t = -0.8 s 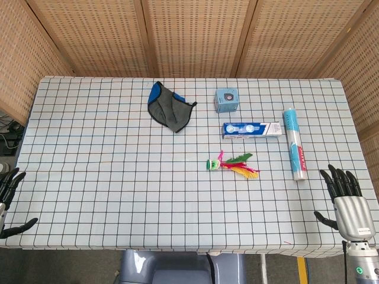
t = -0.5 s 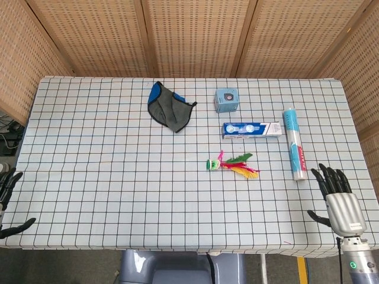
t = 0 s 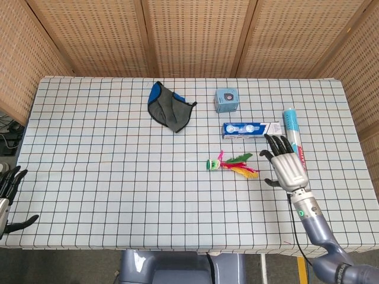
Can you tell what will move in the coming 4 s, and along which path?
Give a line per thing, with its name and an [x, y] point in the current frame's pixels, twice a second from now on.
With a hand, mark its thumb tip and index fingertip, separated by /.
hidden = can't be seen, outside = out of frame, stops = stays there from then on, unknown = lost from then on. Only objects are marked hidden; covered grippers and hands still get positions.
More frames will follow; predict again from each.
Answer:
colorful feather shuttlecock: [232, 164] [232, 164] [232, 164] [231, 163] [230, 162] [236, 155] [236, 154] [229, 158] [226, 158]
right robot hand: [265, 180]/[260, 155] [245, 173]/[243, 162] [246, 173]/[245, 164] [246, 170]/[244, 162] [244, 164]/[242, 158] [241, 151]/[238, 144] [238, 154]/[234, 146] [231, 162]/[224, 150] [257, 172]/[249, 138]

